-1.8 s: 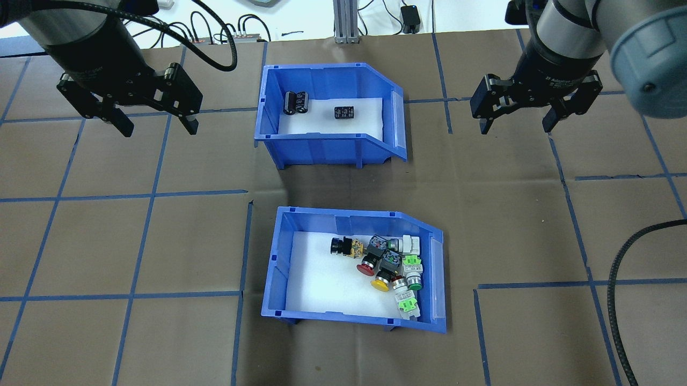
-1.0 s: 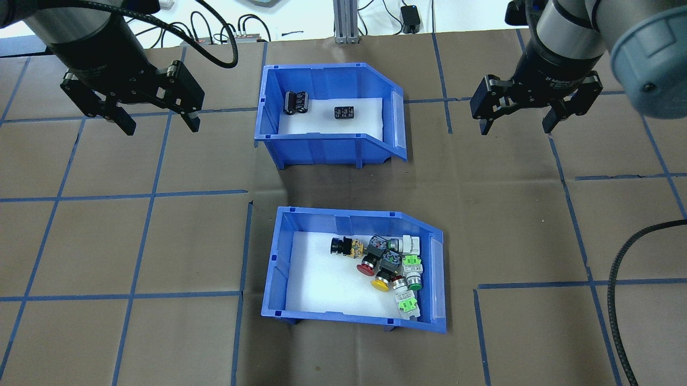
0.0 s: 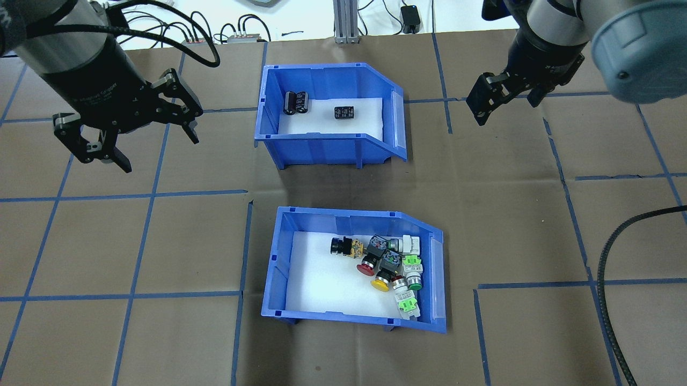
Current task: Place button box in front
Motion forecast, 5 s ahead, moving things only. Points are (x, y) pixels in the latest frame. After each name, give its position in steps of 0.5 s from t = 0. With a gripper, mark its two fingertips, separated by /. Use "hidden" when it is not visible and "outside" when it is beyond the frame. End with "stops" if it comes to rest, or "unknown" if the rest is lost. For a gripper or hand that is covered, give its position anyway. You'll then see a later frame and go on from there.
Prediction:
blue bin with colored push buttons: (353, 268) (353, 268) (353, 268) (353, 268) (353, 268) (353, 268) (353, 268) (353, 268) (355, 264) (355, 254) (322, 219)
blue bin with black capacitors: (331, 115) (331, 115) (331, 115) (331, 115) (331, 115) (331, 115) (331, 115) (333, 110) (363, 93) (424, 67) (516, 55)
robot's left gripper: (131, 167)/(193, 141) (158, 262)/(204, 212) (205, 341)/(231, 279) (255, 357)/(269, 297) (309, 346)/(314, 290) (323, 346)/(326, 292) (320, 343)/(323, 291) (323, 332)/(325, 284) (333, 317)/(333, 308) (338, 302)/(338, 302) (305, 263)/(305, 263)
robot's right gripper: (480, 121)/(530, 104) (466, 96)/(503, 68) (408, 109)/(428, 73) (349, 133)/(359, 96) (306, 162)/(313, 125) (303, 174)/(306, 139) (311, 155)/(311, 147) (314, 142)/(314, 141) (338, 118)/(338, 118) (407, 88)/(407, 88) (510, 70)/(510, 70)

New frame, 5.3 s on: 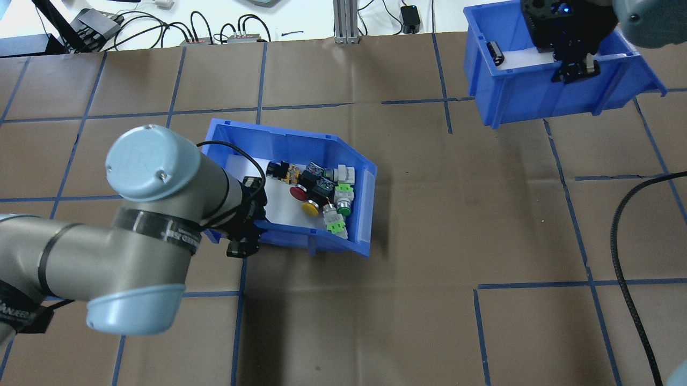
blue bin with colored push buttons: (287, 188) (275, 103) (308, 63) (341, 62) (355, 70) (358, 84) (352, 95) stops
blue bin with black capacitors: (559, 61) (592, 81) (596, 112) (589, 139) (577, 176) (549, 209) (509, 226) (481, 234) (448, 236) (415, 233) (394, 233)
robot's left gripper: (268, 229)/(268, 229) (250, 135)/(250, 135) (288, 73)/(288, 73) (330, 80)/(330, 78) (345, 90)/(345, 86) (347, 114)/(347, 86) (339, 113)/(338, 78) (297, 108)/(307, 70) (227, 110)/(264, 81) (179, 112)/(233, 101) (168, 148)/(225, 144)
robot's right gripper: (555, 79)/(555, 79) (596, 104)/(596, 103) (604, 140)/(604, 140) (597, 172)/(597, 171) (586, 216)/(586, 215) (555, 254)/(554, 254) (512, 272)/(512, 272) (479, 280)/(479, 279) (438, 281)/(438, 281) (399, 279)/(399, 278) (377, 278)/(377, 277)

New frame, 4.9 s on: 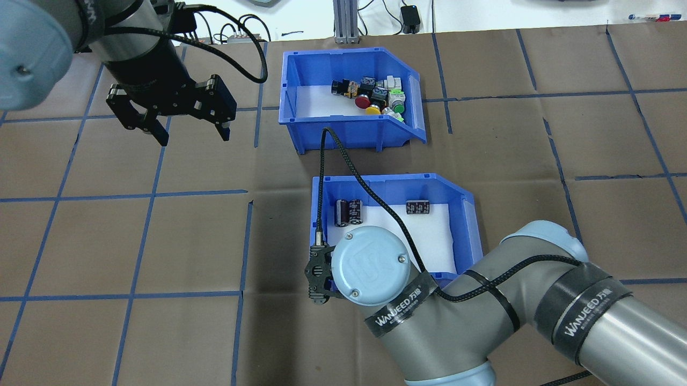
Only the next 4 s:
robot's left gripper: (169, 139)/(226, 135) (167, 155)/(224, 153) (167, 155)/(224, 152) (163, 158)/(221, 155) (157, 162)/(215, 160) stops
robot's right gripper: (380, 278)/(380, 277) (375, 288)/(375, 269) (373, 303)/(373, 253) (373, 285)/(375, 234) (403, 239)/(414, 189) (442, 183)/(467, 138) (477, 128)/(523, 105) (470, 92)/(523, 91) (474, 97)/(530, 94)

